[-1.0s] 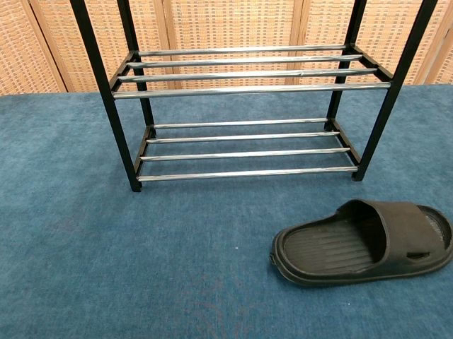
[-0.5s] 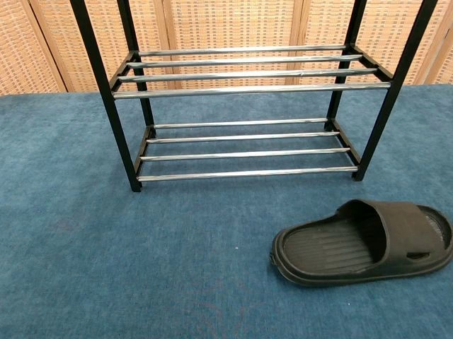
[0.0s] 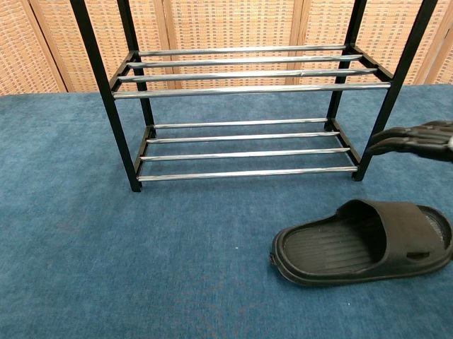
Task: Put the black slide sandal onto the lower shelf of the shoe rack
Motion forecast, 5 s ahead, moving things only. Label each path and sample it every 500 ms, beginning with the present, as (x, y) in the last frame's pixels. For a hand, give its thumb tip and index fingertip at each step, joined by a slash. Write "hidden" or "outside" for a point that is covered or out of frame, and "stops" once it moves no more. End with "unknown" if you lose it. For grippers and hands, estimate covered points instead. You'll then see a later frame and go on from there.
black slide sandal: (365, 244) (365, 244) (365, 244) (365, 243) (351, 237) (300, 235) (274, 200) (264, 154) (269, 135) (268, 128) (255, 147)
white five-fingered robot hand: (452, 257)/(367, 151) (384, 273)/(302, 189) (341, 295)/(282, 218) (336, 288)/(281, 216) (329, 283)/(272, 223) (308, 290)/(225, 251) (295, 248)/(216, 239) (285, 196)/(215, 198) (289, 174)/(224, 177) (289, 163)/(227, 168) (299, 164)/(220, 170)

